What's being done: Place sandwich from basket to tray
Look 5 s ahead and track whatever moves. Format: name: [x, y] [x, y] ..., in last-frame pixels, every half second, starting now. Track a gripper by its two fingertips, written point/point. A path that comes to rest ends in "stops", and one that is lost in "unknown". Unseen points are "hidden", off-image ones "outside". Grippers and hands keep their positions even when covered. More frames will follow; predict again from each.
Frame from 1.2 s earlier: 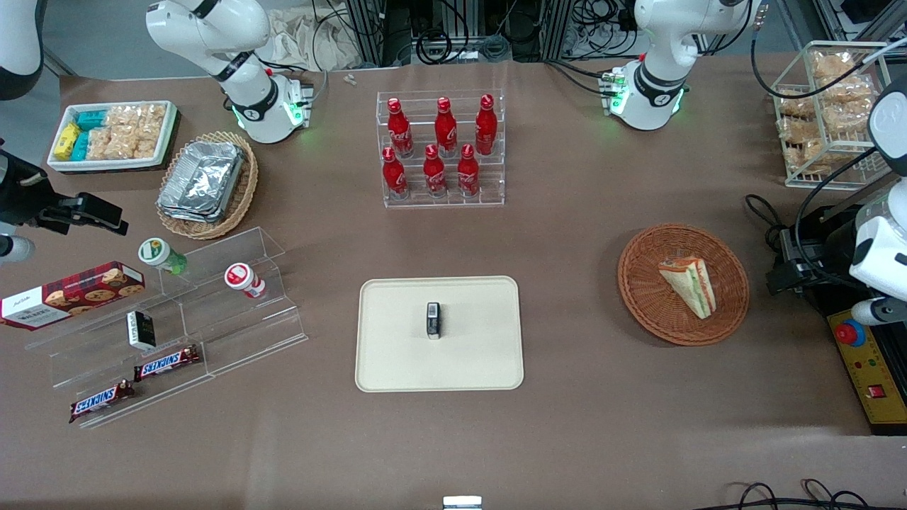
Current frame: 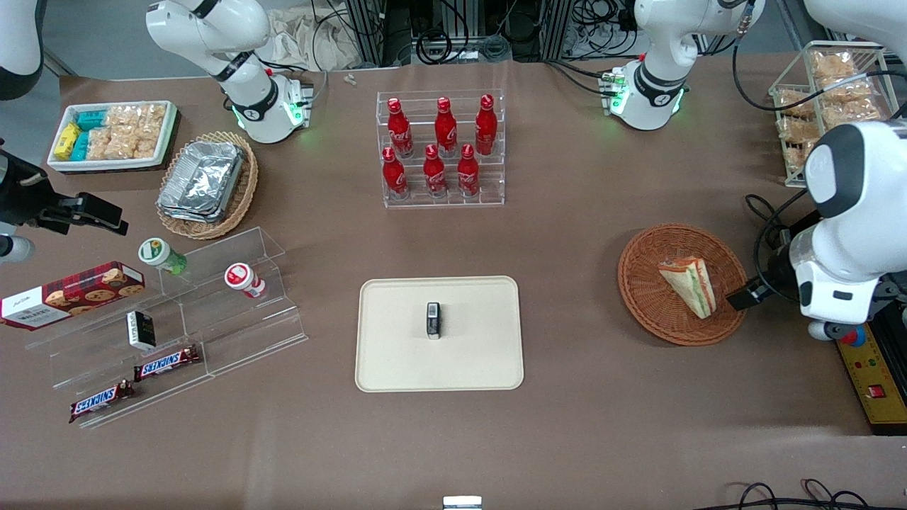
wrapped triangular sandwich: [690, 285] [690, 285] [690, 285] [690, 285] [690, 285] [690, 285] [690, 285] [694, 287] [698, 289] [723, 287] [716, 297]
gripper: [733, 301]/[770, 273] [715, 302]/[746, 273] [701, 298]/[728, 271] [693, 294]/[719, 268] [689, 292]/[714, 267] [685, 292]/[710, 268] [683, 291]/[707, 268] [686, 288]/[700, 275] [689, 289]/[702, 277] [719, 285]/[731, 274] [723, 296]/[740, 286]

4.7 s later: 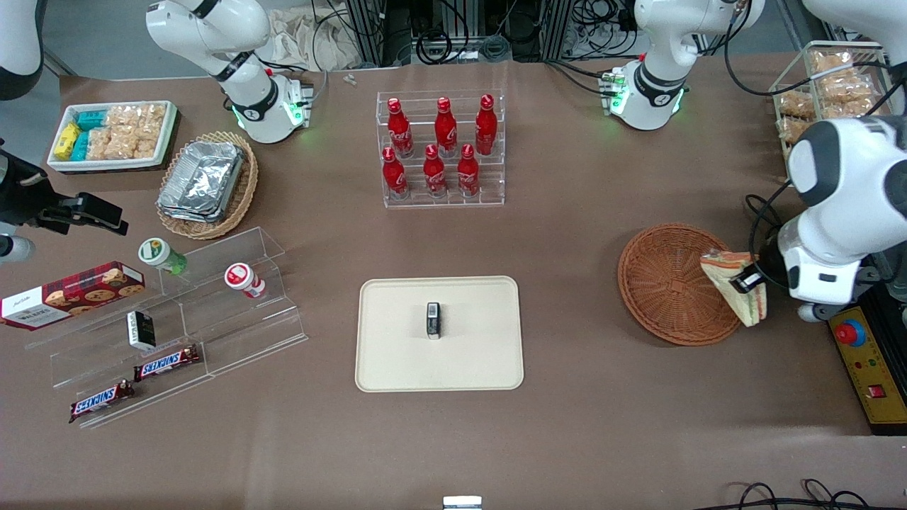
wrapped triangular sandwich: [737, 285] [706, 303] [620, 318] [554, 338] [522, 345] [509, 342] [504, 339] stops
gripper: [735, 286]/[749, 275] [702, 302]/[720, 293] [614, 312]/[634, 305] [532, 338]/[550, 334] [510, 343]/[527, 338] [495, 341]/[513, 336] [494, 335]/[514, 331] [493, 332]/[515, 329] [488, 331]/[517, 326] [489, 320]/[531, 310] [559, 303]/[606, 288]

